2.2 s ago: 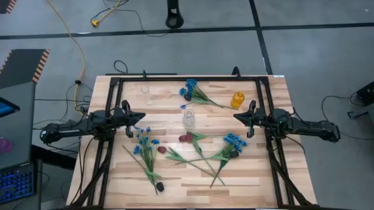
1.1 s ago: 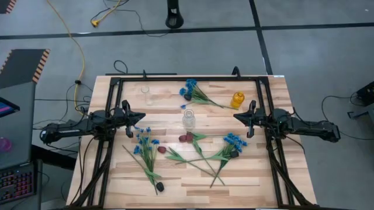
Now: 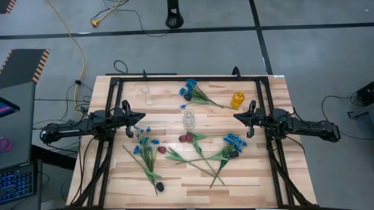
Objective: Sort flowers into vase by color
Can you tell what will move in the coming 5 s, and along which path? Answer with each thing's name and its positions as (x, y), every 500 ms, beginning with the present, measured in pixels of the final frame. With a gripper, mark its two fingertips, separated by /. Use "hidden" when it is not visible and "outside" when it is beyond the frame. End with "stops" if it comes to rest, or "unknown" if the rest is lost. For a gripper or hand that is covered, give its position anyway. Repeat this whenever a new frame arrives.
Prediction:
robot's left gripper: (146, 115)/(146, 115) (143, 108)/(144, 109) (139, 102)/(141, 107) (136, 103)/(140, 107) (143, 134)/(149, 135) (140, 155)/(149, 156) (144, 158)/(153, 160) (144, 163)/(154, 163) (145, 162)/(155, 161) (145, 162)/(154, 161) (148, 161)/(154, 161)

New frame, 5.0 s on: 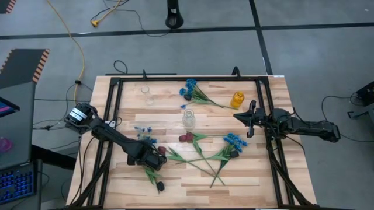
blue flower bunch: (147, 151) (154, 143) (149, 125) (139, 94) (123, 71) (128, 60) (134, 59) (137, 62) (141, 66) (142, 72) (142, 77)
robot's left gripper: (148, 161)/(154, 161) (155, 156)/(156, 156) (152, 140)/(152, 140) (146, 101)/(146, 101) (127, 77)/(127, 77) (138, 65)/(138, 65) (142, 66)/(142, 66) (143, 71)/(143, 71) (145, 74)/(146, 74) (141, 74)/(147, 77) (136, 79)/(143, 83)

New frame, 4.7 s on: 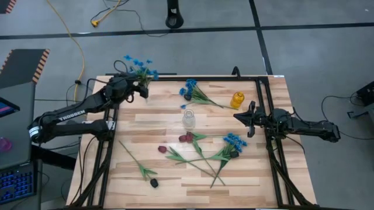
robot's left gripper: (139, 76)/(146, 79) (132, 81)/(139, 85) (131, 87)/(137, 91) (138, 95)/(142, 100) (140, 99)/(144, 105) stops
robot's right gripper: (233, 116)/(233, 115) (235, 115)/(235, 112) (238, 113)/(239, 104) (231, 102)/(234, 94) (219, 102)/(223, 93) (208, 107)/(211, 98) (204, 107)/(207, 99) (204, 108)/(207, 101) (206, 112)/(208, 105) (205, 114)/(207, 107) (207, 111)/(208, 107)

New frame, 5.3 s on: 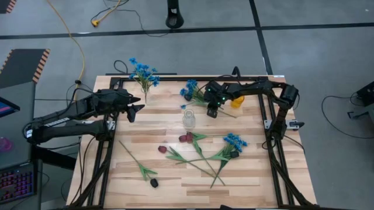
black tulip: (204, 104) (204, 104) (204, 101) (207, 86) (218, 74) (232, 69) (236, 69) (235, 72) (236, 75) (237, 78) (237, 80)
robot's right gripper: (207, 109)/(208, 107) (208, 108)/(208, 107) (208, 105)/(208, 105) (211, 91)/(211, 91) (222, 80)/(222, 80) (235, 75)/(235, 75) (235, 77)/(235, 77) (235, 78)/(235, 78) (235, 81)/(236, 80) (235, 82)/(239, 78) (239, 91)/(245, 85)

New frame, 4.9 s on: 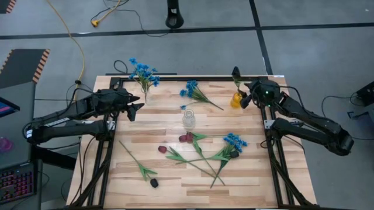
black tulip: (144, 169) (144, 169) (144, 169) (144, 169) (144, 169) (144, 168) (148, 164) (157, 154) (172, 130) (178, 112) (178, 111)
robot's left gripper: (140, 98)/(144, 104) (144, 107)/(146, 112) (156, 130)/(156, 137) (147, 154)/(146, 161) (141, 160)/(140, 167) (140, 160)/(139, 166) (139, 163)/(139, 163) (147, 161)/(147, 161) (167, 135)/(167, 135) (177, 117)/(177, 117) (178, 115)/(178, 115)
robot's right gripper: (237, 90)/(244, 84) (240, 89)/(247, 83) (243, 93)/(249, 88) (239, 100)/(245, 93) (236, 106)/(241, 98) (234, 109)/(238, 101) (233, 110)/(236, 103) (230, 112)/(233, 104) (227, 113)/(228, 104) (209, 115)/(210, 106) (194, 118)/(194, 108)

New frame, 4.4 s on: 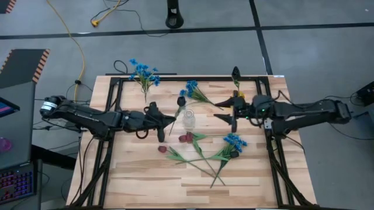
black tulip: (178, 112) (178, 111) (179, 111) (179, 110) (179, 113) (186, 110) (204, 102) (225, 92) (246, 83) (249, 79) (247, 77)
robot's right gripper: (213, 115)/(214, 105) (196, 118)/(196, 108) (181, 120)/(180, 110) (174, 120)/(174, 110) (174, 117)/(174, 114) (181, 115)/(181, 114) (207, 105)/(207, 104) (236, 89)/(236, 88) (245, 82)/(246, 81) (247, 79)/(248, 78) (243, 76)/(244, 75)

